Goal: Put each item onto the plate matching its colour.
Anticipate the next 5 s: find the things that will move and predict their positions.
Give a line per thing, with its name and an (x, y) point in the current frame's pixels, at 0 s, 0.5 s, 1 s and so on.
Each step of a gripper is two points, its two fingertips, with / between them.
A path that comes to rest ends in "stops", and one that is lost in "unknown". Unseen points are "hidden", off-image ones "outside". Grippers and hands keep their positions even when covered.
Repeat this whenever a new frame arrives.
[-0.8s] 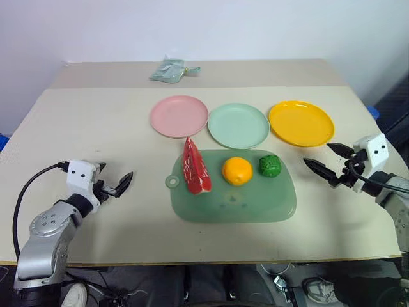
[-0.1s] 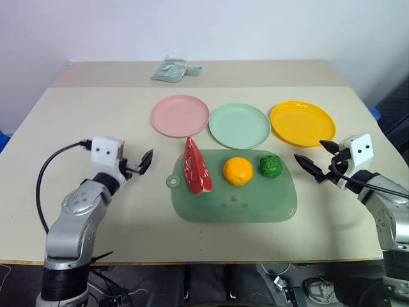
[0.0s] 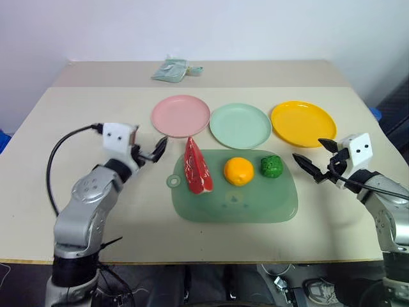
red watermelon slice: (196, 168) (198, 168) (191, 160) (185, 151) (185, 150) (186, 150) (177, 130) (174, 114) (174, 113) stops
left gripper: (167, 136)/(138, 126) (199, 152)/(174, 146) (199, 145)/(181, 142) (193, 112)/(175, 111) (196, 126)/(175, 121) (194, 147)/(177, 142) (186, 134)/(169, 128) (186, 128)/(169, 120) (190, 146)/(173, 134) (195, 165)/(177, 148) (197, 173)/(178, 154)
right gripper: (292, 153)/(318, 139) (258, 167)/(278, 147) (244, 172)/(263, 148) (242, 167)/(261, 144) (243, 171)/(262, 147) (242, 175)/(260, 150) (238, 170)/(256, 145) (234, 166)/(253, 142) (234, 169)/(252, 146) (234, 173)/(252, 151) (232, 173)/(249, 153)

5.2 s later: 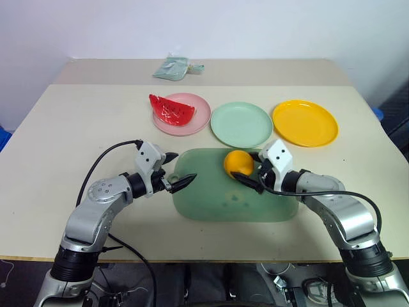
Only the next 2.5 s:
orange fruit: (238, 164) (312, 127) (316, 129) stops
bumpy green vegetable: hidden (270, 165) (271, 164) (268, 151) (256, 135) (240, 136)
left gripper: (197, 174)/(178, 154) (197, 175)/(178, 155) (200, 177)/(182, 156) (201, 180)/(184, 157) (191, 177)/(172, 156) (176, 174)/(155, 156)
right gripper: (231, 173)/(248, 153) (298, 127)/(314, 115) (278, 140)/(302, 127) (257, 157)/(275, 141) (251, 140)/(270, 126) (247, 138)/(270, 121)

